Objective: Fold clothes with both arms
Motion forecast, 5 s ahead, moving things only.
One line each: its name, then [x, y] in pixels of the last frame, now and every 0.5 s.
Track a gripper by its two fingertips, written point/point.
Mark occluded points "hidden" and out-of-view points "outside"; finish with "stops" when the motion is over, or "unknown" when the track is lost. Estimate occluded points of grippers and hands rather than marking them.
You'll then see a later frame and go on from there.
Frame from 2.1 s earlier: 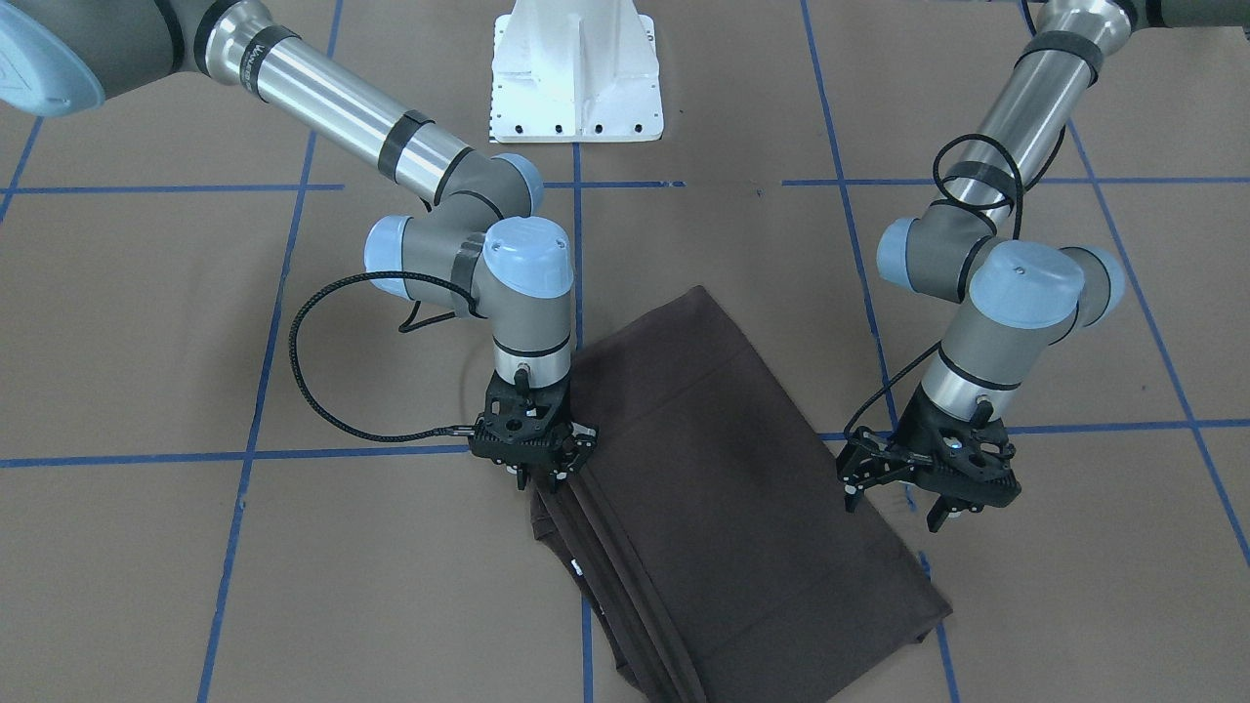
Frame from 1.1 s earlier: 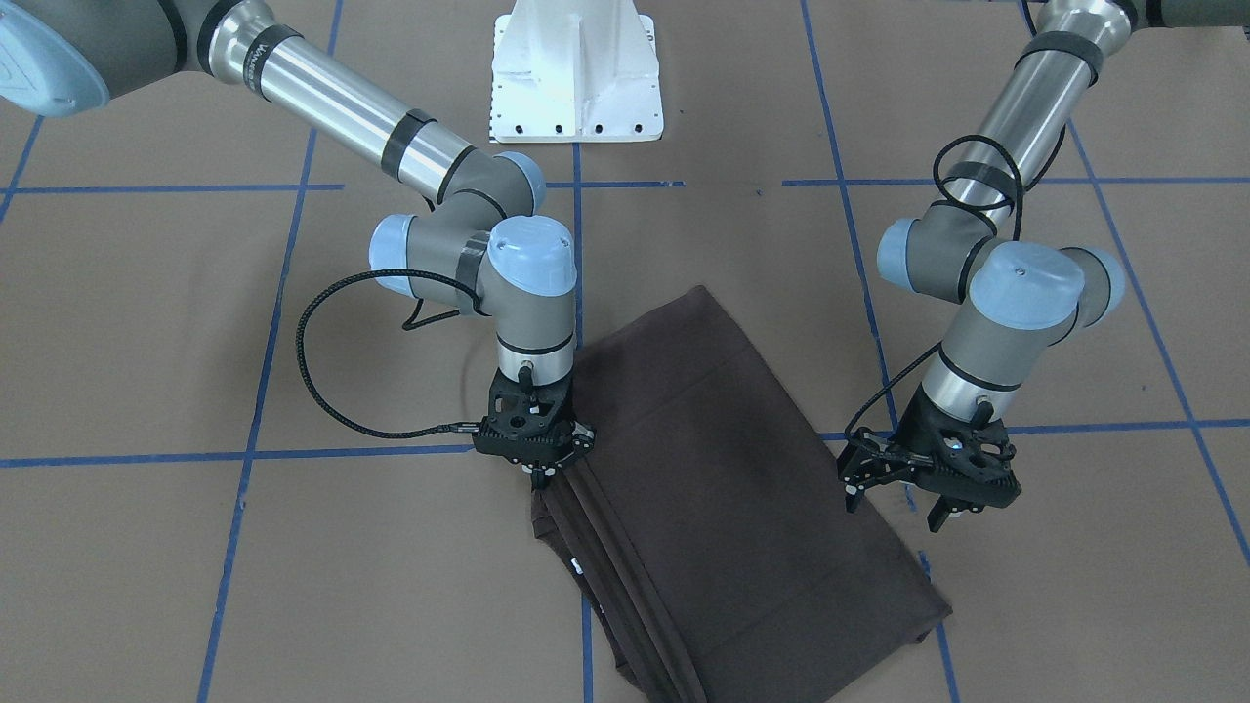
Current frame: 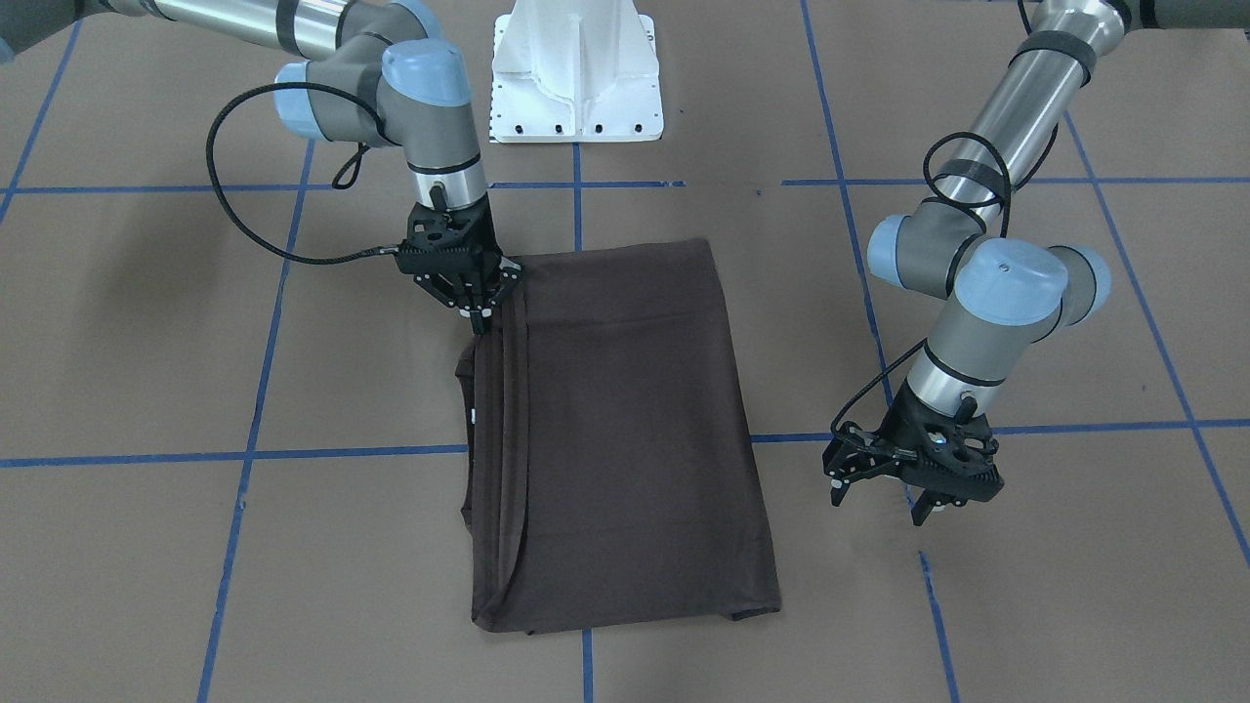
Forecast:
dark brown shirt: [611, 441] [587, 424] [570, 412] stops
robot's left gripper: [911, 519]/[836, 500] [889, 509]/[816, 490] [883, 506]/[811, 487] [875, 501]/[804, 482] [874, 501]/[803, 481] [874, 501]/[803, 481] [874, 501]/[803, 481] [871, 499]/[800, 480] [869, 498]/[798, 479] [861, 494]/[790, 474] [797, 428]/[731, 411]
robot's right gripper: [480, 330]/[480, 330] [443, 308]/[434, 308] [492, 266]/[443, 271] [505, 244]/[465, 253] [490, 250]/[472, 256] [482, 249]/[466, 254] [473, 252]/[473, 252] [447, 255]/[447, 255] [424, 251]/[423, 251] [459, 238]/[412, 245] [460, 241]/[393, 254]

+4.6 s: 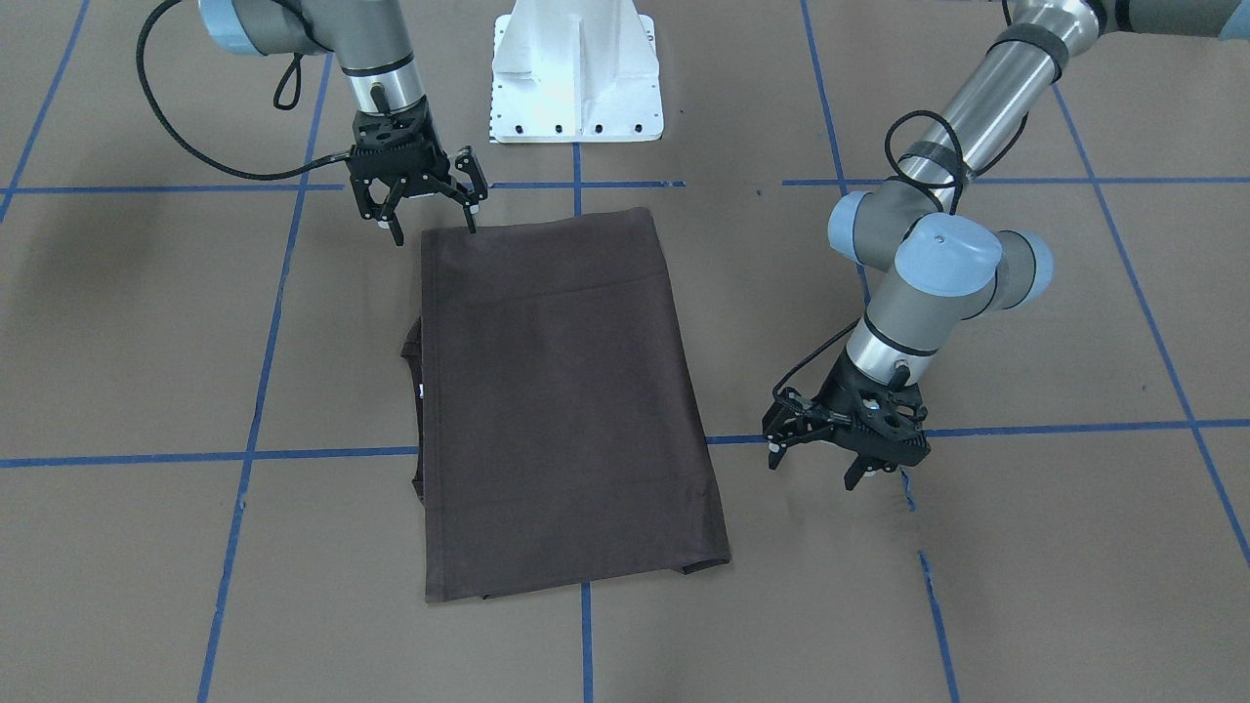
robot's left gripper: [846, 485]/[776, 466] [772, 385]/[709, 368] [693, 256]/[639, 249] [656, 225]/[636, 226] [654, 222]/[634, 223] [644, 222]/[642, 222] [642, 222]/[641, 222] [642, 224]/[641, 224] [642, 229]/[642, 229] stops
robot's right gripper: [469, 234]/[407, 244] [449, 247]/[382, 259] [425, 260]/[358, 269] [422, 263]/[354, 271] [420, 264]/[352, 272] [419, 264]/[352, 273] [425, 276]/[362, 277] [444, 302]/[394, 295] [455, 308]/[411, 301] [453, 306]/[423, 301] [454, 306]/[423, 302]

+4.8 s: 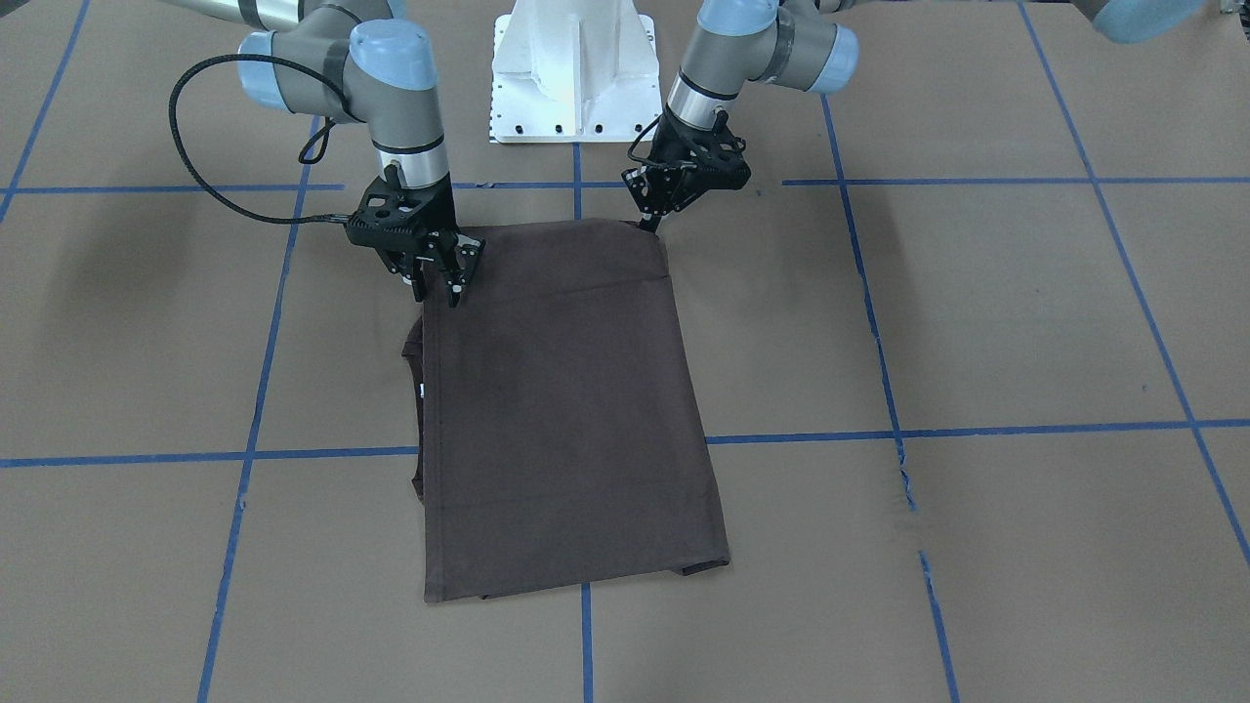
robot's left gripper: [645, 233]/[645, 233] [647, 234]/[646, 234] [647, 233]/[646, 233] [645, 232]/[645, 232] [643, 231]/[643, 231] [640, 228]/[639, 228] [636, 226]/[636, 226] [636, 226]/[636, 226] [636, 225]/[635, 225] [635, 225]/[635, 225] [631, 210]/[631, 210]
robot's right gripper: [454, 304]/[423, 300] [453, 308]/[425, 303] [440, 306]/[440, 306] [444, 302]/[443, 302] [484, 280]/[446, 274] [498, 260]/[453, 251] [487, 258]/[443, 248] [482, 258]/[439, 249] [487, 256]/[447, 245] [470, 251]/[469, 250] [475, 239]/[474, 239]

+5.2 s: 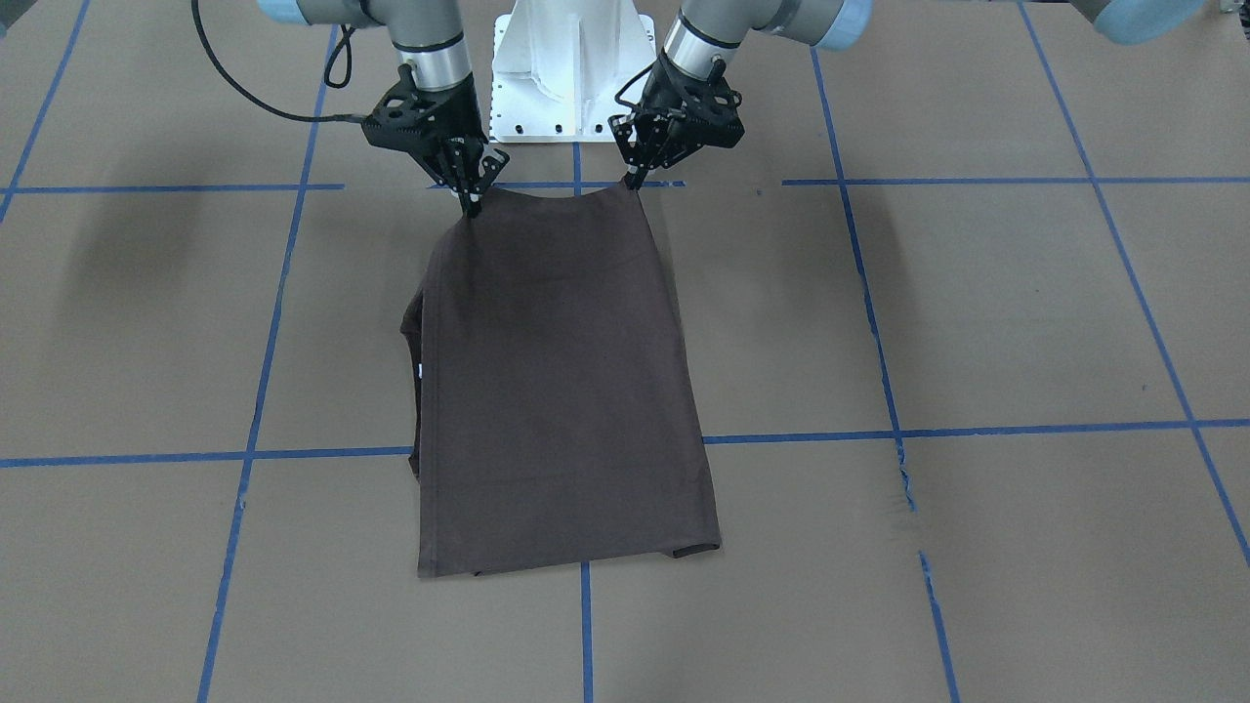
dark brown shirt: [559, 387] [556, 297] [555, 245] [555, 278] [555, 311] [555, 319] stops
robot's left gripper: [631, 185]/[630, 185] [661, 63]/[661, 63] [660, 110]/[660, 110] [666, 246]/[665, 246] [664, 348]/[664, 348] [668, 367]/[668, 367] [718, 370]/[668, 361] [745, 368]/[674, 351] [745, 367]/[674, 351] [742, 365]/[671, 350] [688, 340]/[622, 327]
robot's right gripper: [474, 211]/[473, 211] [457, 89]/[456, 89] [459, 113]/[458, 113] [469, 207]/[468, 207] [476, 301]/[475, 300] [477, 329]/[475, 328] [519, 318]/[479, 311] [571, 305]/[504, 298] [541, 360]/[473, 351] [462, 469]/[386, 451] [435, 472]/[353, 456]

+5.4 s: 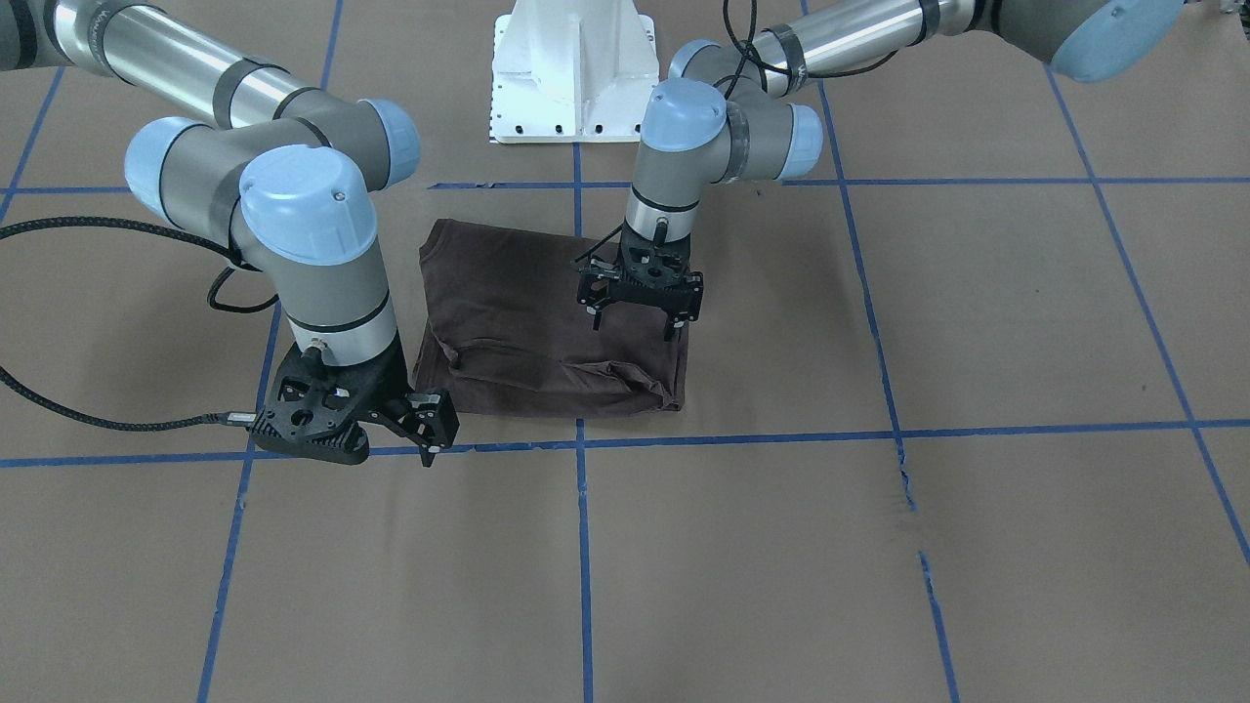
robot's left gripper: [663, 338]/[599, 327] [674, 374]/[608, 369] [724, 451]/[654, 453] [740, 461]/[668, 454] [768, 443]/[695, 428] [933, 393]/[850, 368] [1185, 320]/[1088, 297] outside/[1210, 289] outside outside outside
robot's right gripper: [428, 458]/[344, 444] [424, 457]/[341, 443] [426, 452]/[344, 439] [468, 418]/[389, 406] [515, 362]/[439, 354] [364, 368]/[273, 367] [5, 361]/outside outside outside stops

